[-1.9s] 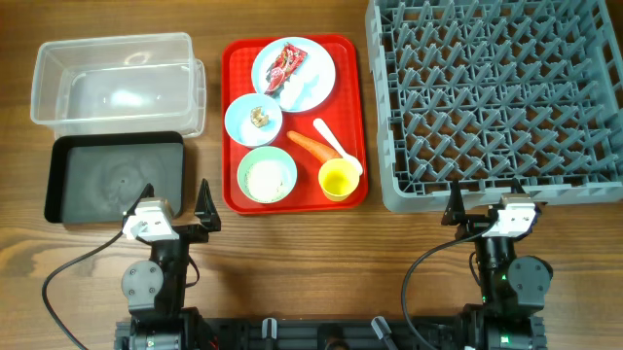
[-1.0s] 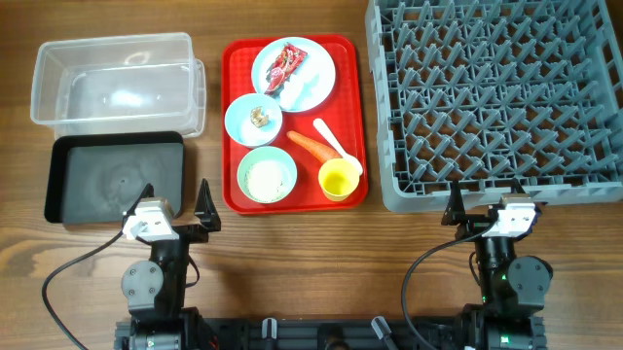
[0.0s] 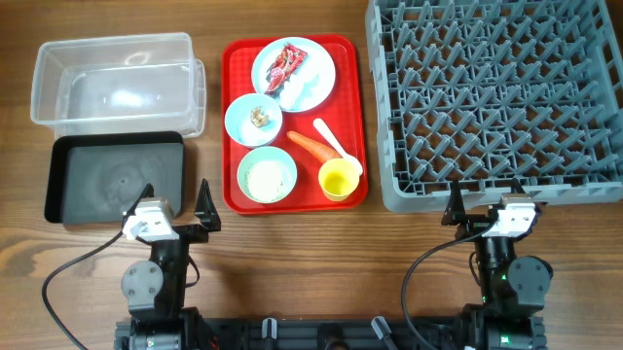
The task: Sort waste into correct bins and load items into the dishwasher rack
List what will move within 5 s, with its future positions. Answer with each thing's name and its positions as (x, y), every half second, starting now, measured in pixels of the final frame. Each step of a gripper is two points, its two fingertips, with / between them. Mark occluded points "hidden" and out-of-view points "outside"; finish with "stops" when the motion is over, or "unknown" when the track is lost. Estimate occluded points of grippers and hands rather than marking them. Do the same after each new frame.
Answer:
robot's left gripper: (153, 185)/(203, 181) (153, 185)/(203, 181) (153, 185)/(203, 181) (153, 185)/(203, 181) (153, 185)/(203, 181) (153, 185)/(203, 181) (153, 185)/(203, 181) (151, 179)/(203, 177) (140, 158)/(197, 159) (143, 102)/(198, 97) (212, 100)/(258, 96)
robot's right gripper: (455, 180)/(510, 181) (455, 180)/(510, 181) (455, 180)/(510, 181) (455, 180)/(510, 181) (455, 180)/(510, 181) (455, 180)/(510, 181) (457, 180)/(514, 180) (449, 174)/(509, 165) (457, 154)/(528, 131) (443, 116)/(503, 89) (430, 114)/(479, 105)

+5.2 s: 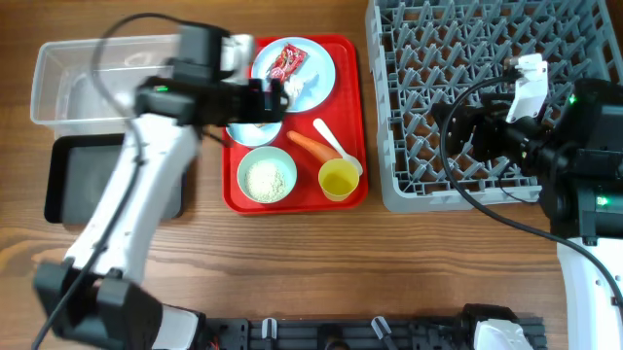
light blue bowl: (253, 120) (253, 120) (253, 120) (253, 122) (253, 124) (254, 114) (199, 134) (151, 158) (142, 166) (126, 153) (126, 148)
brown food scrap: (259, 118) hidden hidden hidden hidden hidden (190, 143) (146, 167) (140, 181) hidden (135, 193)
robot's left gripper: (248, 103)/(293, 102) (272, 111)/(303, 109) (279, 110)/(298, 109) (281, 117)/(294, 116) (286, 121)/(286, 121) (281, 101)/(281, 101) (216, 114)/(216, 114) (160, 133)/(160, 133) (129, 157)/(129, 157) (108, 143)/(108, 143) (111, 146)/(111, 146)
robot's right gripper: (429, 114)/(477, 107) (427, 124)/(475, 119) (427, 128)/(474, 124) (427, 129)/(473, 125) (427, 129)/(473, 126) (427, 130)/(473, 126) (427, 130)/(473, 126) (426, 132)/(473, 129) (426, 134)/(472, 131) stops

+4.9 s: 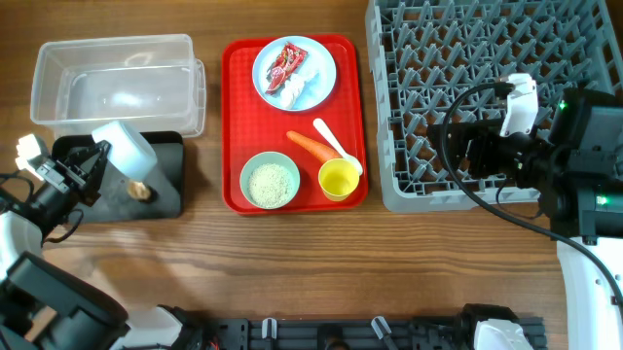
light blue bowl: (126, 149) (127, 147) (209, 103) hidden hidden (254, 125) stops
brown food scrap: (139, 191) (117, 204) hidden (117, 204) stops
robot's left gripper: (109, 144)/(109, 144) (112, 140)/(112, 140) (219, 104)/(219, 104) (263, 111)/(263, 111) (262, 124)/(281, 125) (246, 104)/(288, 109) (277, 179)/(311, 190) (283, 188)/(308, 196) (290, 197)/(301, 200) (292, 189)/(292, 190) (289, 191)/(289, 191)

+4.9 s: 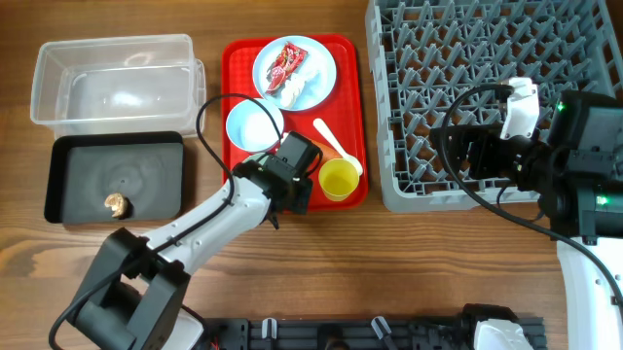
mint green bowl: (270, 180) (245, 171) (214, 165) (183, 158) (166, 154) (145, 151) (136, 149) (135, 149) (172, 143) (242, 157) hidden
white rice: hidden (245, 177) (210, 177) (175, 176) (155, 189) (150, 189) stops
robot's left gripper: (290, 191)/(290, 191) (275, 166)/(275, 166) (212, 149)/(212, 149) (177, 139)/(177, 139) (167, 138)/(167, 138) (138, 137)/(138, 137) (124, 134)/(124, 134) (122, 132)/(122, 132) (148, 124)/(148, 124) (260, 153)/(260, 153) (297, 188)/(297, 188)

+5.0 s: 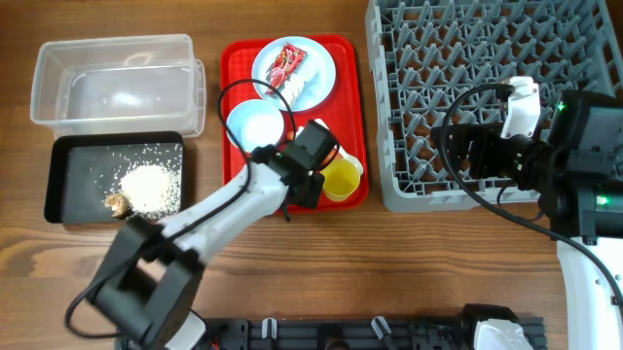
red wrapper: (285, 67) (285, 67) (285, 67) (285, 67) (285, 67) (285, 67) (285, 67) hidden hidden hidden (124, 94)
crumpled white napkin: (297, 88) (297, 88) (297, 88) (297, 88) (297, 88) (295, 88) (289, 86) (245, 43) (164, 42) (174, 59) (181, 69)
robot's left gripper: (297, 188)/(297, 188) (274, 169)/(315, 183) (258, 93)/(308, 101) (261, 28)/(307, 41) (272, 66)/(310, 84) (279, 80)/(305, 92) (292, 84)/(292, 84) (267, 37)/(267, 37) (155, 36)/(155, 35) (133, 81)/(162, 63) (114, 71)/(158, 43)

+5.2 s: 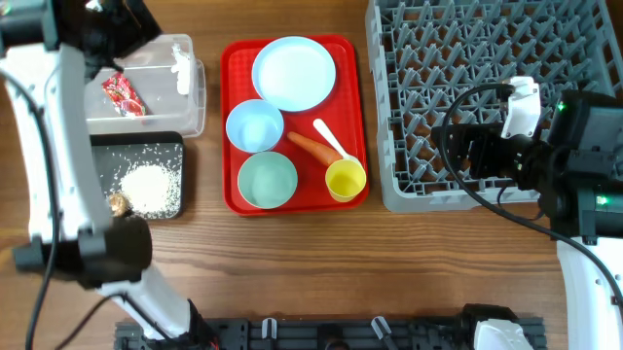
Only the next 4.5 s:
yellow cup: (346, 180) (346, 180) (346, 180) (346, 180) (345, 180) (341, 179) (325, 119) (331, 90) (348, 98) (356, 105)
robot's left gripper: (109, 62)/(159, 33) (239, 115)/(291, 111) (313, 165)/(351, 172) (312, 174)/(334, 180) (321, 173)/(329, 174) (323, 176)/(323, 176) (296, 102)/(296, 102) (310, 82)/(310, 82) (327, 93)/(327, 93) (336, 101)/(336, 101)
robot's right gripper: (430, 139)/(479, 139) (432, 145)/(479, 145) (434, 148)/(482, 150) (435, 149)/(481, 152) (439, 150)/(484, 153) (441, 149)/(484, 154) (423, 119)/(462, 118) (394, 110)/(408, 82) (360, 137)/(362, 91) (354, 136)/(354, 97)

